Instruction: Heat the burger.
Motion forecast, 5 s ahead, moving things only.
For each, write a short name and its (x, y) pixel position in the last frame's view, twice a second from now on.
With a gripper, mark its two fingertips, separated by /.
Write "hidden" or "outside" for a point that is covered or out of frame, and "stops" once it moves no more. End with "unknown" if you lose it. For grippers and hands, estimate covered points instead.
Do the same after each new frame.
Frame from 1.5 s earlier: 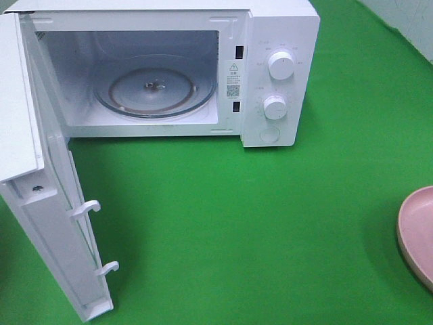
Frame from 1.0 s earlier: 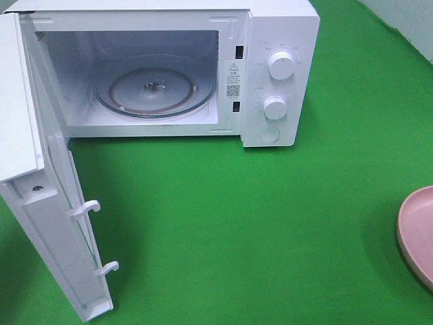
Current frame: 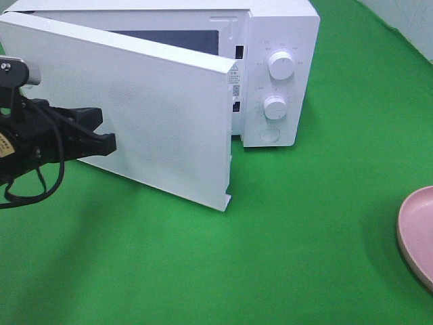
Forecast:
white microwave door: (130, 108) (134, 89) (134, 83) stops
black robot gripper: (114, 143)/(100, 116) (167, 114)/(146, 91) (202, 105)/(181, 84) (220, 105)/(197, 84) (241, 118)/(224, 98) (234, 147)/(230, 123) (169, 173)/(171, 136) (130, 188)/(135, 144) outside outside outside

